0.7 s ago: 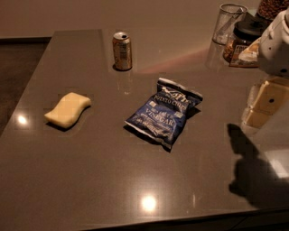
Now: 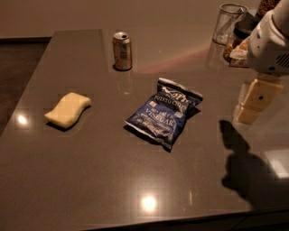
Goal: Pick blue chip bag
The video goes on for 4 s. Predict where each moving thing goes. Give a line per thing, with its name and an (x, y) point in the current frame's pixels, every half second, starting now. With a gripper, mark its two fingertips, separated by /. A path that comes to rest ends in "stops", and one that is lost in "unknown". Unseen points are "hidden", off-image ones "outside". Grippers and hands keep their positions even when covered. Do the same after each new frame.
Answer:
blue chip bag: (163, 113) (163, 113) (163, 113) (163, 113) (163, 113) (163, 112) (166, 105) (169, 94) (167, 82)
robot gripper: (239, 127)/(231, 55) (218, 124)/(211, 60) (197, 121)/(191, 65) (180, 121)/(177, 72) (172, 125)/(173, 81) (169, 119)/(171, 93) (169, 106)/(171, 94) (170, 91)/(172, 87) (169, 79)/(171, 75)

